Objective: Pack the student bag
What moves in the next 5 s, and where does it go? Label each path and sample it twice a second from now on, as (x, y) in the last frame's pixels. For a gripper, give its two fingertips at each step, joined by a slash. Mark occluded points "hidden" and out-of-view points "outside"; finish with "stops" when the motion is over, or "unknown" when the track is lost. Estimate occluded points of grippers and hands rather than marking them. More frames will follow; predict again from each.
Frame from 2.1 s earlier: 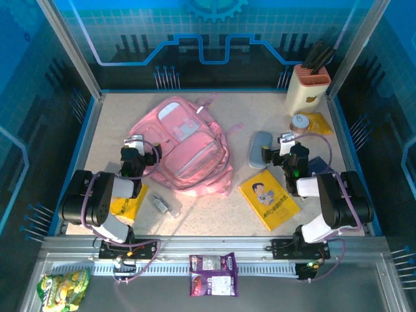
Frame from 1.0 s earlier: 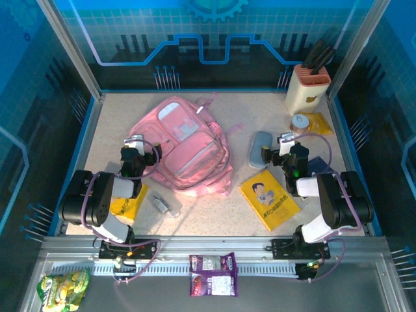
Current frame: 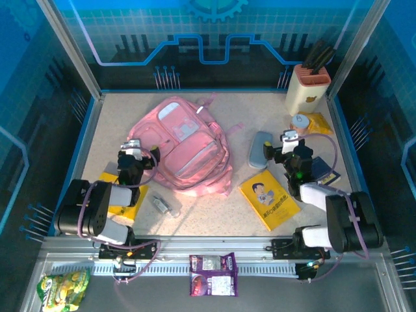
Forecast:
pink backpack: (183, 147) (183, 147) (183, 147) (183, 147) (183, 146) (188, 142) (198, 139) (198, 139) (197, 136) (195, 128) (193, 126)
robot's left gripper: (131, 148)/(154, 147) (123, 137)/(145, 133) (135, 159)/(149, 146) (153, 177)/(165, 160) (157, 181)/(170, 164) (164, 163)/(177, 148) (159, 140)/(172, 126) (170, 159)/(184, 146) (192, 186)/(206, 172) (162, 169)/(174, 153) (169, 165)/(185, 153)
robot's right gripper: (269, 142)/(291, 138) (282, 134)/(303, 141) (266, 146)/(284, 152) (226, 161)/(243, 161) (220, 163)/(231, 164) (224, 167)/(228, 167) (197, 176)/(209, 175) (223, 152)/(238, 154) (215, 159)/(228, 160) (205, 159)/(220, 159) (223, 133)/(236, 137)

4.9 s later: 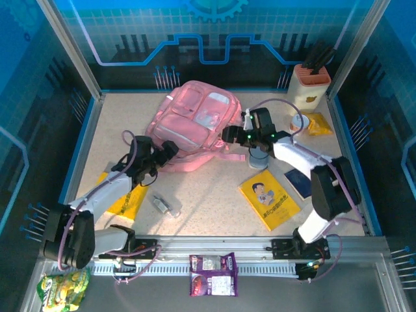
robot's left gripper: (161, 163)/(176, 149) (191, 173)/(207, 163) (192, 168)/(209, 157) (162, 153)/(179, 142) (156, 137)/(174, 129) (173, 157)/(189, 158) (196, 166)/(210, 169) (201, 154)/(212, 156) (207, 152)/(207, 152) (201, 154)/(202, 155) (190, 163)/(191, 163)
robot's right gripper: (223, 136)/(237, 139) (222, 133)/(234, 137) (229, 133)/(229, 133) (211, 140)/(211, 140) (208, 137)/(208, 138) (214, 139)/(214, 139) (213, 142)/(213, 142) (215, 143)/(215, 143) (216, 143)/(216, 143) (219, 140)/(219, 140) (219, 134)/(219, 134)

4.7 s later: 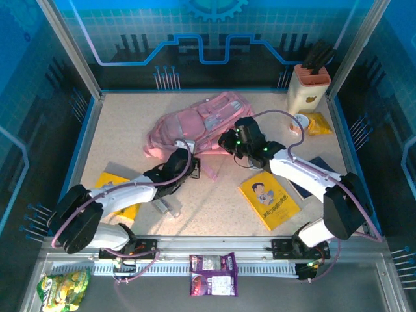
pink backpack: (199, 126) (188, 127) (184, 127) (185, 128) (185, 128) (187, 127) (192, 126) stops
robot's left gripper: (196, 160)/(197, 160) (194, 162)/(195, 162) (200, 163)/(201, 163) (202, 163)/(202, 163) (203, 162)/(204, 162) (204, 164)/(204, 164) (192, 169)/(193, 169) (197, 168)/(197, 168) (204, 164)/(205, 164) (205, 166)/(206, 165) (198, 166)/(198, 166)
robot's right gripper: (221, 140)/(221, 140) (218, 128)/(219, 128) (223, 129)/(234, 136) (207, 140)/(218, 150) (205, 148)/(210, 156) (207, 147)/(208, 147) (220, 135)/(221, 136) (224, 131)/(236, 141) (210, 151)/(221, 162) (210, 153)/(215, 157) (215, 151)/(216, 151)

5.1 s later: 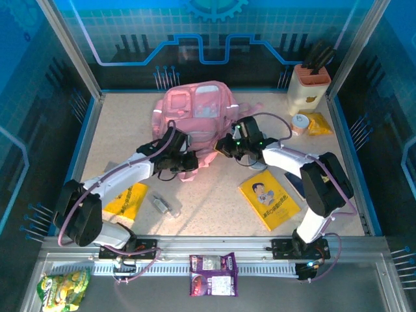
pink backpack: (194, 125) (194, 125) (195, 126) (197, 127) (195, 126) (189, 123) (188, 123) (190, 125) (190, 125) (186, 124) (183, 123)
robot's left gripper: (195, 165)/(195, 165) (187, 164)/(188, 163) (192, 165)/(193, 165) (199, 168)/(200, 168) (201, 172)/(201, 172) (192, 167)/(192, 167) (183, 165)/(184, 164) (193, 164)/(194, 164) (200, 166)/(201, 166) (198, 167)/(199, 166) (190, 163)/(191, 163)
robot's right gripper: (217, 148)/(217, 149) (224, 140)/(224, 140) (223, 140)/(238, 148) (210, 154)/(224, 165) (216, 160)/(220, 163) (223, 143)/(223, 143) (224, 137)/(233, 140) (212, 151)/(230, 159) (203, 157)/(220, 165) (208, 156)/(218, 160) (212, 152)/(213, 152)

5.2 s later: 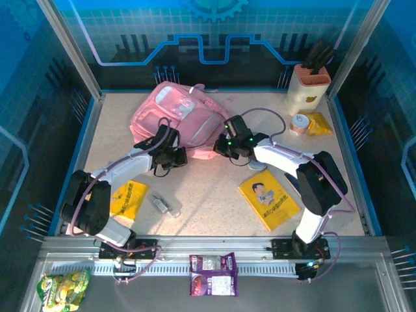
pink backpack: (183, 122) (185, 122) (196, 121) stops
yellow book with cartoon cover: (269, 200) (269, 200) (269, 200) (269, 200) (269, 200) (269, 200) (268, 200) (241, 198) (239, 198) (236, 198) (234, 197)
robot's left gripper: (183, 161)/(184, 161) (172, 157)/(173, 157) (167, 146)/(169, 145) (164, 149)/(175, 144) (197, 176)/(210, 170) (215, 191)/(229, 185) (217, 191)/(230, 185) (208, 193)/(221, 186) (213, 195)/(223, 190) stops
robot's right gripper: (216, 149)/(217, 149) (224, 150)/(225, 151) (203, 163)/(208, 164) (206, 151)/(222, 152) (239, 170)/(259, 170) (260, 190)/(283, 195) (268, 189)/(290, 198) (238, 195)/(258, 202) (244, 194)/(258, 198) (238, 196)/(253, 199) (238, 194)/(249, 197)

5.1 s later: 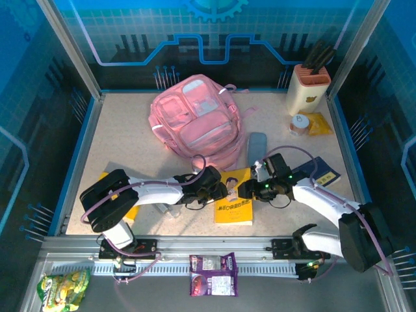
yellow book with cartoon cover: (233, 197) (231, 196) (232, 194) (231, 174) (230, 159) (232, 151) (233, 144) (232, 142) (241, 145) (256, 149) (263, 148)
robot's left gripper: (215, 197)/(224, 193) (215, 197)/(224, 193) (214, 196)/(225, 192) (207, 175)/(220, 172) (215, 168)/(221, 167) (223, 162)/(224, 162) (225, 154)/(226, 153) (221, 152)/(222, 152) (211, 152)/(220, 152) (205, 138)/(219, 145) (211, 132)/(223, 141)
robot's right gripper: (238, 195)/(248, 197) (240, 195)/(244, 195) (243, 195)/(244, 195) (244, 175)/(244, 175) (244, 160)/(244, 160) (245, 156)/(249, 159) (237, 157)/(242, 163) (239, 155)/(240, 157) (247, 155)/(248, 156) (262, 161)/(264, 162) (267, 161)/(269, 162)

